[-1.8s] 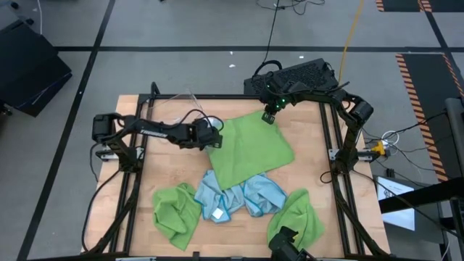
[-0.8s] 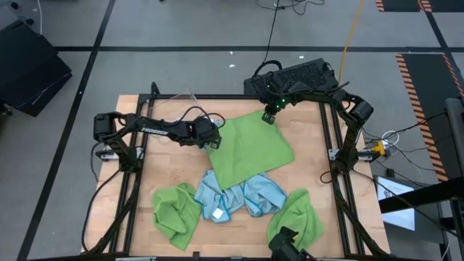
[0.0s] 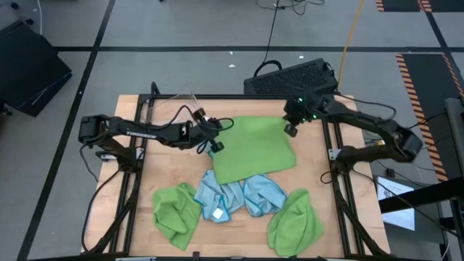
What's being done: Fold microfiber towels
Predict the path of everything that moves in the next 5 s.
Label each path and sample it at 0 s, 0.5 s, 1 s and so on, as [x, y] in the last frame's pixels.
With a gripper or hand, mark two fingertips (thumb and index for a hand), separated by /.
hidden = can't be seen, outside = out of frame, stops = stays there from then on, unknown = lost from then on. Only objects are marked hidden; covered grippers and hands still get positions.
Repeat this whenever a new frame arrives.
green microfiber towel: [252, 148] [253, 153] [254, 150] [251, 138] [251, 144] [251, 142] [251, 138] [251, 140] [251, 146] stops
robot's left gripper: [221, 125]/[221, 125] [226, 141]/[226, 141] [221, 120]/[221, 120] [224, 104]/[224, 104] [223, 121]/[223, 121] [220, 116]/[220, 116] [217, 109]/[218, 109] [219, 123]/[219, 123] [220, 138]/[220, 139] [216, 140]/[216, 140] [216, 148]/[216, 151]
robot's right gripper: [284, 119]/[284, 119] [286, 132]/[286, 132] [286, 123]/[286, 123] [294, 125]/[294, 125] [290, 132]/[290, 132] [291, 120]/[291, 120] [293, 113]/[293, 113] [291, 119]/[291, 119] [282, 139]/[282, 139] [290, 148]/[290, 148] [287, 150]/[290, 147]

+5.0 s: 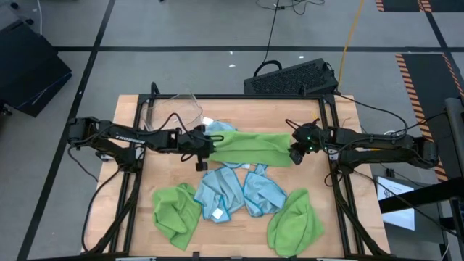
green microfiber towel: [251, 148] [251, 148] [251, 148] [251, 148] [251, 148] [250, 149] [257, 152] [264, 155] [269, 157] stops
robot's left gripper: [216, 148]/[216, 151] [213, 149]/[214, 159] [212, 144]/[213, 156] [212, 142]/[215, 153] [224, 138]/[227, 149] [218, 128]/[222, 138] [211, 120]/[215, 131] [204, 125]/[209, 135] [213, 133]/[217, 144] [217, 139]/[221, 150] [212, 143]/[217, 153]
robot's right gripper: [287, 150]/[290, 147] [286, 156]/[290, 150] [281, 151]/[285, 144] [278, 146]/[282, 140] [280, 151]/[282, 148] [282, 162]/[282, 161] [292, 170]/[292, 170] [300, 169]/[300, 169] [285, 149]/[285, 149] [254, 140]/[254, 140] [244, 145]/[244, 145]

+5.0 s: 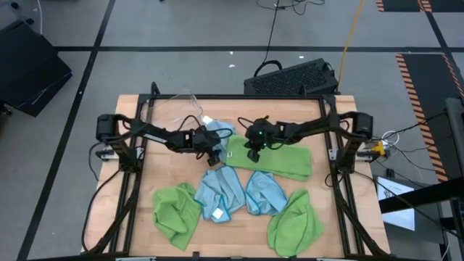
green microfiber towel: [269, 157] [269, 153] [270, 149] [271, 147] stops
light blue microfiber towel: [223, 143] [214, 156] [210, 159] [208, 159] stops
robot's left gripper: [212, 143]/[217, 153] [203, 159]/[207, 169] [201, 157]/[206, 168] [210, 132]/[216, 141] [217, 121]/[224, 129] [228, 124]/[236, 130] [227, 127]/[234, 132] [229, 128]/[235, 132] [232, 131]/[232, 131] stops
robot's right gripper: [244, 145]/[244, 145] [254, 136]/[254, 136] [259, 126]/[259, 126] [260, 115]/[260, 115] [274, 121]/[274, 121] [275, 131]/[275, 131] [273, 133]/[273, 133] [272, 132]/[272, 132] [266, 127]/[266, 127] [256, 116]/[258, 114] [245, 114]/[248, 108]

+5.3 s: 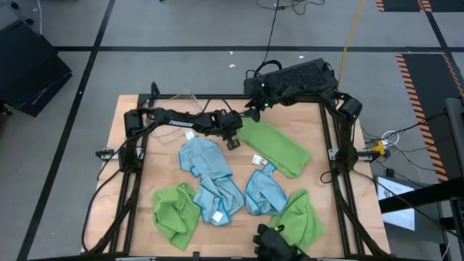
green microfiber towel: [271, 144] [271, 144] [271, 144] [270, 143] [268, 138] [265, 134] [259, 142] [249, 137] [251, 130] [253, 124] [252, 121]
robot's left gripper: [235, 131]/[235, 131] [236, 132]/[236, 132] [235, 131]/[235, 131] [232, 126]/[232, 126] [238, 104]/[238, 104] [241, 106]/[241, 106] [240, 128]/[240, 128] [226, 96]/[226, 96] [230, 95]/[230, 95] [235, 82]/[235, 82] [232, 75]/[232, 75]
robot's right gripper: [243, 113]/[245, 106] [242, 114]/[244, 109] [246, 117]/[247, 115] [251, 114]/[251, 114] [260, 116]/[260, 116] [262, 115]/[262, 115] [263, 130]/[263, 130] [266, 121]/[266, 121] [271, 114]/[271, 114] [275, 101]/[275, 101] [273, 94]/[273, 94]

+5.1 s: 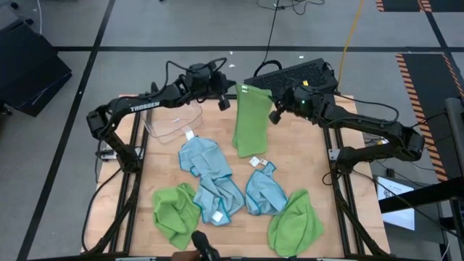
green microfiber towel: [252, 120] [256, 126] [257, 127] [256, 127] [255, 127] [255, 127] [254, 125] [253, 129] [253, 137] [251, 129] [250, 127]
hand on the left: [199, 259]/[199, 252] [185, 256]/[187, 246] [204, 260]/[203, 254] [223, 258]/[227, 249] [219, 257]/[225, 248] [212, 256]/[217, 248] [215, 260]/[218, 253] outside outside outside [210, 260]/[215, 255]
robot's left gripper: [232, 79]/[232, 79] [215, 68]/[215, 68] [233, 89]/[234, 92] [250, 96]/[252, 108] [252, 100]/[252, 110] [248, 106]/[247, 108] [243, 94]/[243, 94] [241, 107]/[241, 107] [243, 110]/[243, 110] [246, 91]/[246, 91] [242, 90]/[242, 90]
robot's right gripper: [272, 98]/[272, 98] [277, 101]/[277, 101] [275, 104]/[275, 104] [271, 104]/[271, 104] [268, 104]/[268, 104] [267, 103]/[267, 103] [268, 97]/[268, 97] [266, 105]/[266, 105] [267, 115]/[267, 115] [270, 98]/[270, 98] [268, 104]/[268, 104]

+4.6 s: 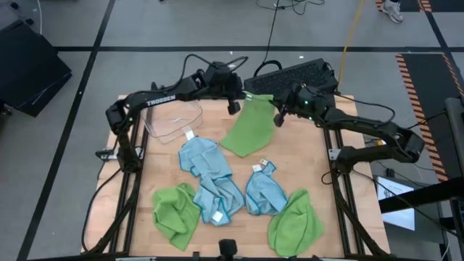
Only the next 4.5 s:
green microfiber towel: [250, 127] [249, 127] [246, 123] [249, 142] [258, 163] stops
robot's left gripper: [245, 93]/[245, 93] [243, 91]/[243, 91] [240, 92]/[240, 92] [241, 138]/[241, 138] [233, 157]/[232, 165] [246, 146]/[248, 155] [257, 148]/[258, 157] [266, 153]/[267, 166] [265, 155]/[264, 165] [264, 150]/[264, 158]
robot's right gripper: [269, 100]/[269, 100] [267, 105]/[267, 105] [269, 98]/[269, 98] [264, 132]/[264, 132] [273, 162]/[273, 162] [281, 170]/[281, 170] [280, 173]/[280, 173] [283, 178]/[283, 178] [285, 177]/[285, 177] [289, 175]/[289, 175]

